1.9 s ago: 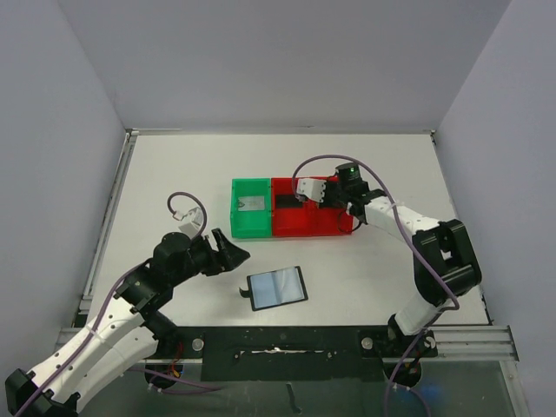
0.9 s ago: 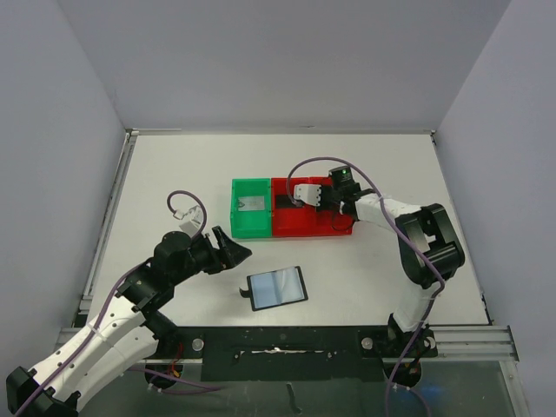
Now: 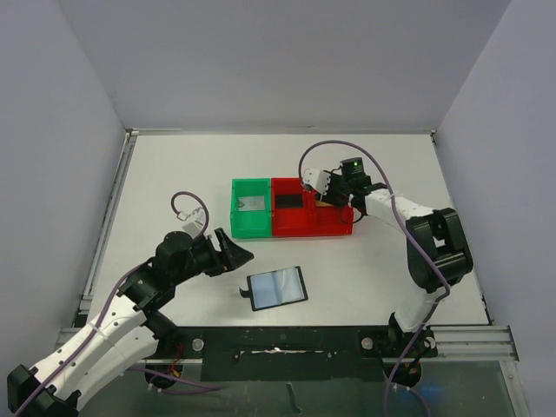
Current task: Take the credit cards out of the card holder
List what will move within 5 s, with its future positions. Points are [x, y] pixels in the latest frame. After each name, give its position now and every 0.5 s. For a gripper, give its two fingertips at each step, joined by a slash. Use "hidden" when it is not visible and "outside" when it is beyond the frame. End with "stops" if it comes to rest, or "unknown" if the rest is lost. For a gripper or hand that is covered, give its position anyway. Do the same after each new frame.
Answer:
robot's right gripper: [330, 195]/[332, 187] [328, 184]/[335, 173] [332, 188]/[339, 187] [328, 211]/[331, 211] [326, 207]/[329, 207] stops

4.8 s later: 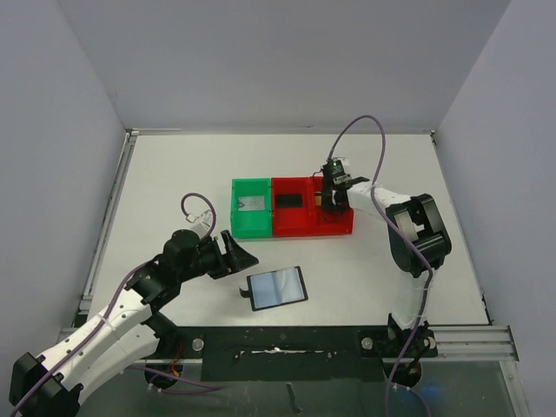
robot's left gripper: [244, 265]/[257, 260] [244, 265]/[257, 260] [246, 270]/[261, 265] [256, 284]/[273, 280] [256, 290]/[271, 286] [260, 294]/[270, 291] [257, 292]/[268, 288] [257, 292]/[269, 287] [263, 291]/[273, 287] [270, 290]/[273, 288] [262, 286]/[269, 284]
robot's right gripper: [326, 206]/[330, 207] [325, 204]/[331, 204] [306, 208]/[321, 209] [286, 273]/[298, 274] [285, 277]/[296, 279] [280, 279]/[283, 280] [289, 270]/[302, 271] [278, 278]/[287, 279] [277, 285]/[284, 287] stops

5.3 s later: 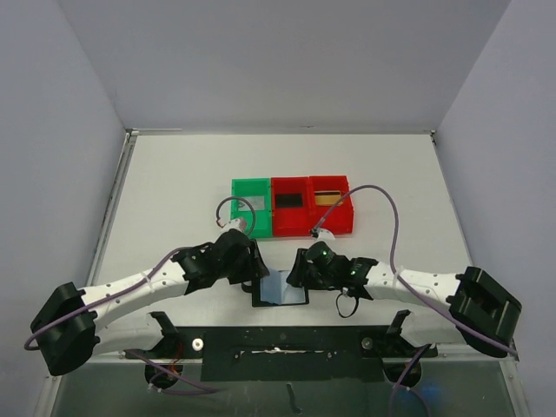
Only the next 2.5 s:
robot's left gripper: [255, 276]/[268, 273] [261, 291]/[274, 287] [282, 287]/[292, 282] [268, 276]/[278, 271] [238, 271]/[255, 265] [159, 212]/[187, 197]
robot's right gripper: [288, 279]/[297, 281] [293, 271]/[303, 273] [287, 282]/[296, 284] [283, 283]/[293, 284] [286, 262]/[303, 263] [373, 188]/[404, 197]

